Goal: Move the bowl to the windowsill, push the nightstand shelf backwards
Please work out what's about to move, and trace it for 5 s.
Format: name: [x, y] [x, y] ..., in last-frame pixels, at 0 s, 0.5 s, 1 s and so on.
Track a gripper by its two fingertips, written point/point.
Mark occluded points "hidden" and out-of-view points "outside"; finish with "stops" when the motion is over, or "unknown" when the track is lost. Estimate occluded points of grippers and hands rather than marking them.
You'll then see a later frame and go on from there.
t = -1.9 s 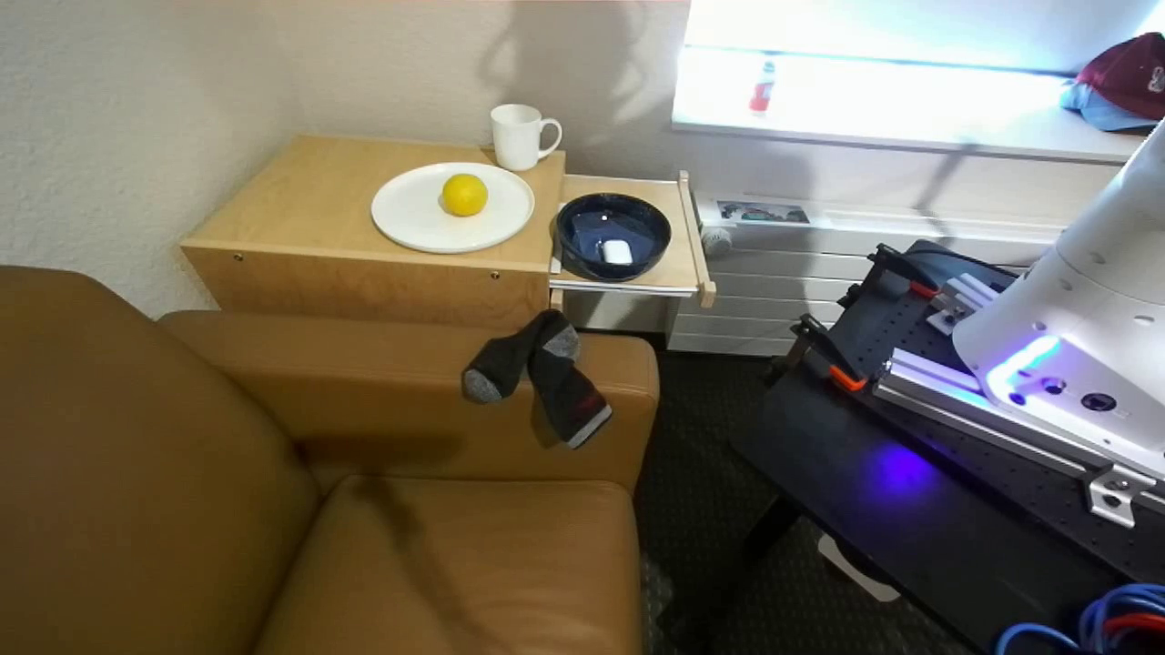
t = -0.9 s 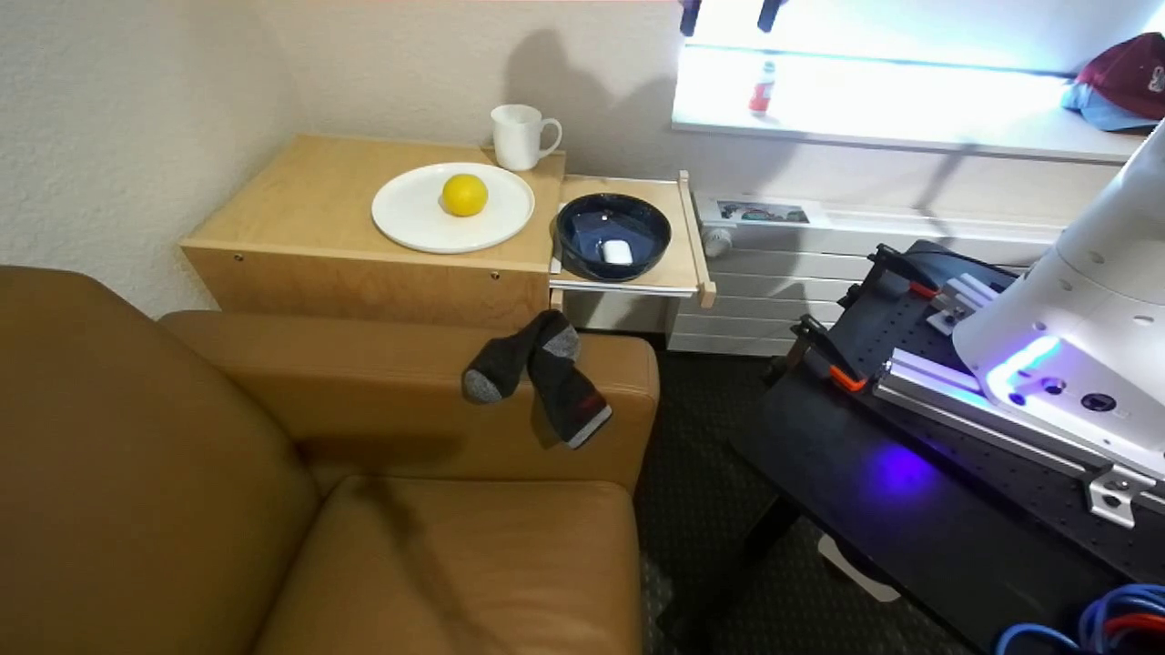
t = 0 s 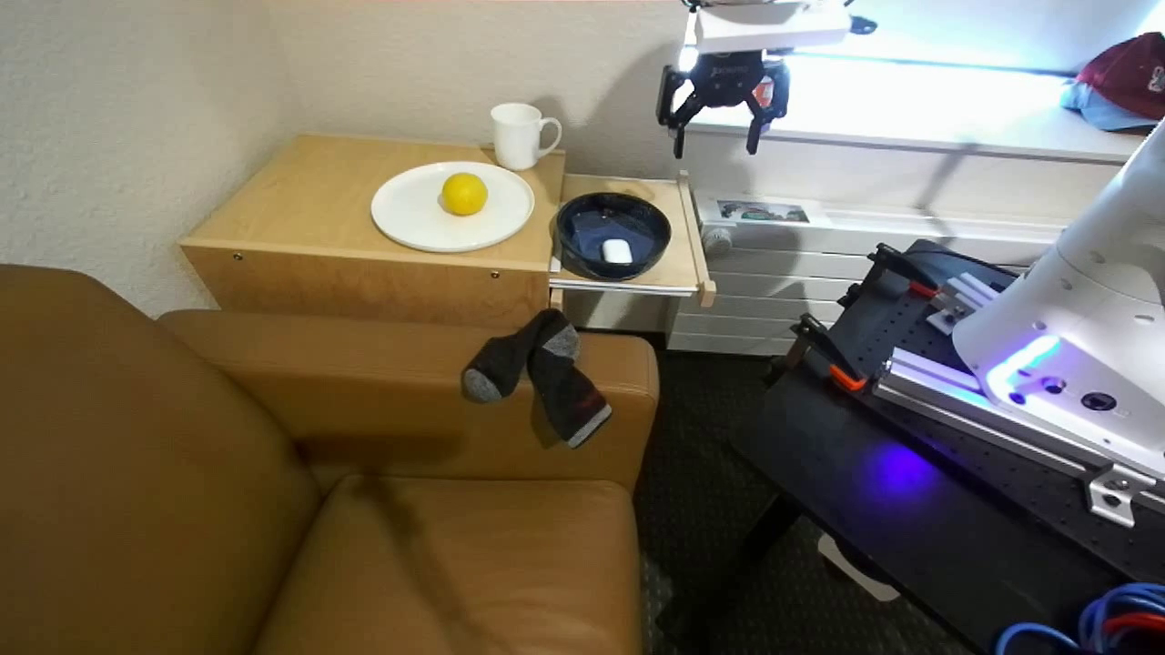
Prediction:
dark blue bowl: [612, 237] [612, 237] [612, 237] [612, 237] [610, 236] [607, 235] [603, 233] [615, 227] [669, 213] [724, 201] [760, 166]
small white case: [617, 251] [617, 251] [617, 251] [617, 251] [616, 250] [613, 246] [610, 243] [604, 232] [663, 211] [718, 196] [754, 161]
gripper: [745, 150]/[680, 154] [717, 208]/[659, 204] [693, 233]/[641, 227] [690, 239]/[638, 233] [691, 258]/[642, 251] [675, 256]/[646, 252] [662, 253]/[647, 250] [672, 233]/[662, 231] [718, 221]/[714, 220] [763, 218]/[759, 216] [797, 193]/[794, 190]

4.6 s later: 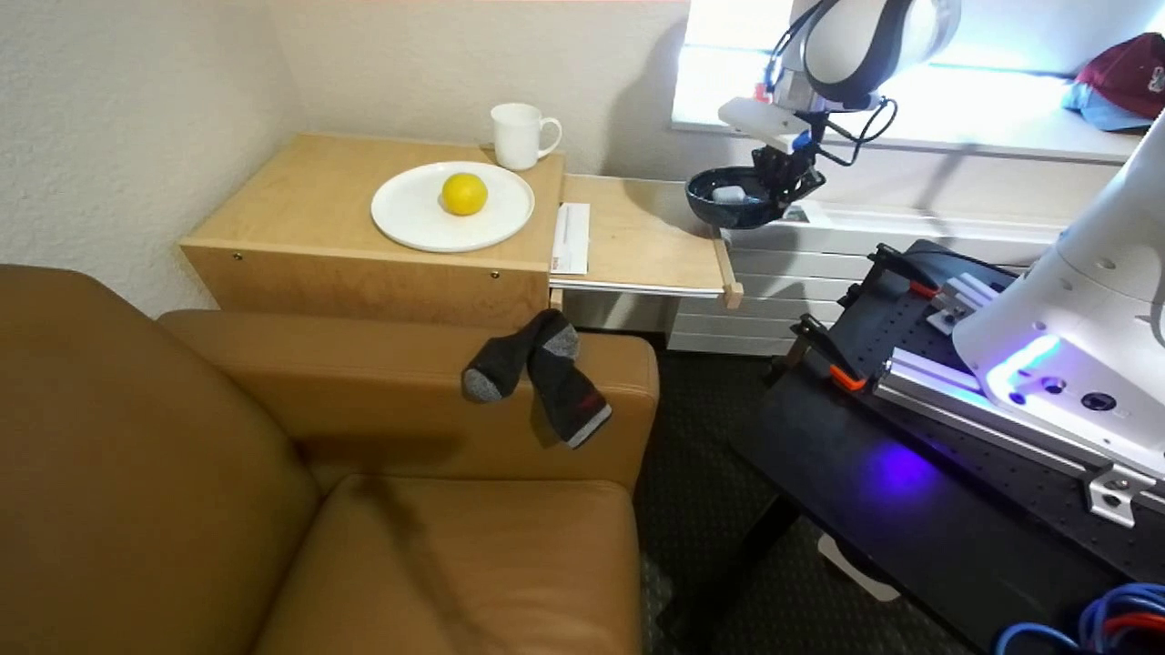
dark blue bowl: [735, 198] [766, 157] [774, 145] [815, 165] [884, 159] [891, 141] [898, 122] [897, 109] [879, 108] [860, 107] [854, 106]
small white case: [728, 193] [760, 153] [767, 140] [805, 161] [873, 156] [885, 138] [897, 119] [899, 107] [880, 107] [862, 107] [856, 106]
gripper: [774, 217]/[771, 214] [800, 183]/[797, 180] [802, 167]/[799, 164] [833, 190]/[831, 188] [885, 175]/[885, 173] [889, 147]/[889, 145] [882, 136]/[884, 135] [874, 123]/[876, 121] [856, 129]/[858, 128] [833, 119]/[835, 118] [829, 118]/[831, 117]

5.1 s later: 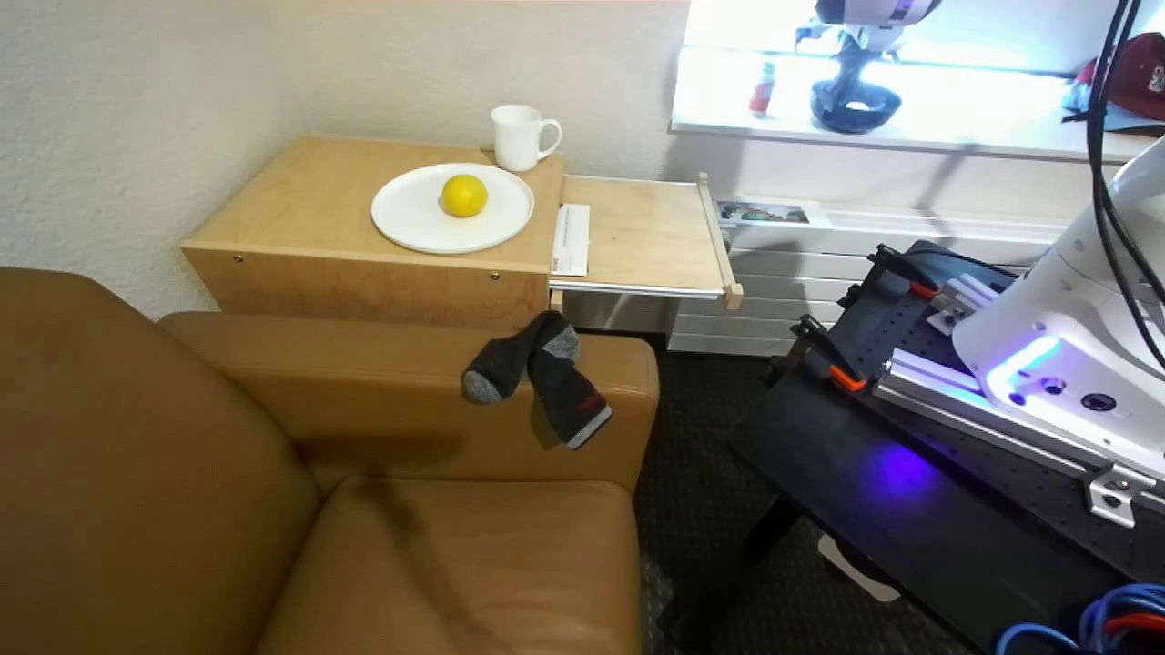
gripper: [827, 118]/[829, 116] [814, 114]/[816, 112] [813, 119]/[826, 110] [854, 95]/[873, 80] [879, 105]/[878, 95] [882, 180]/[866, 174] [868, 182]/[857, 173] [781, 214]/[782, 199] [772, 225]/[775, 210] [753, 245]/[767, 230] [744, 268]/[763, 253]

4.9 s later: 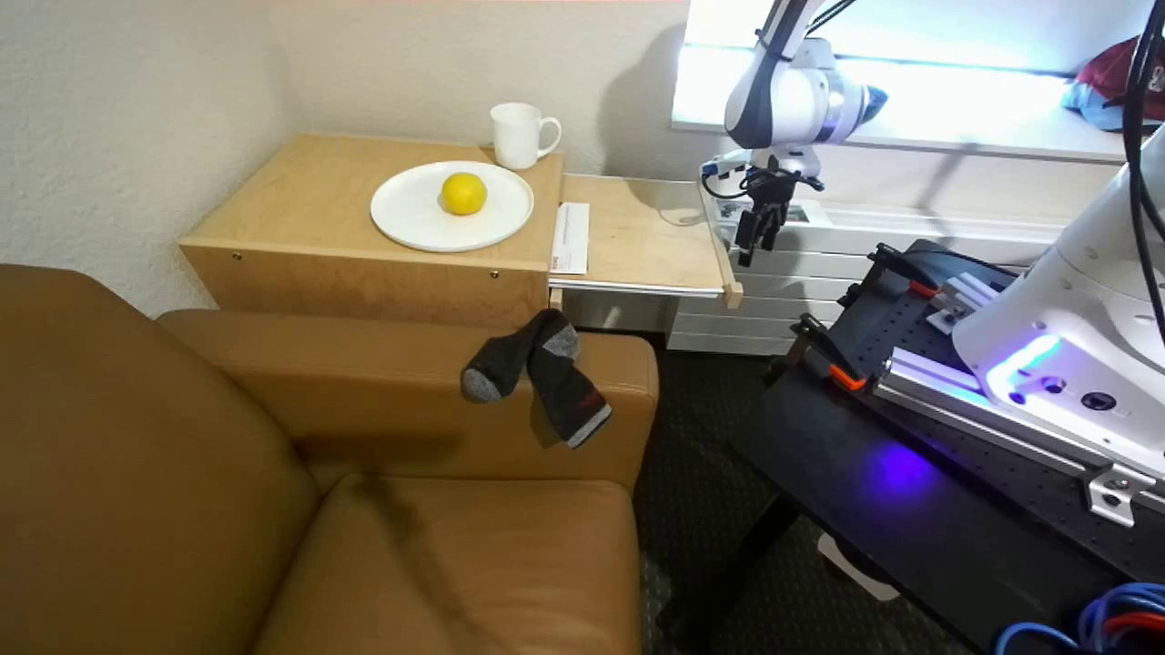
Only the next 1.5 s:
wooden sliding shelf: [644, 237] [642, 237] [608, 235] [582, 233]
gripper: [747, 266]/[766, 250] [740, 268]/[759, 252] [698, 258]/[716, 239] [628, 240]/[640, 210]

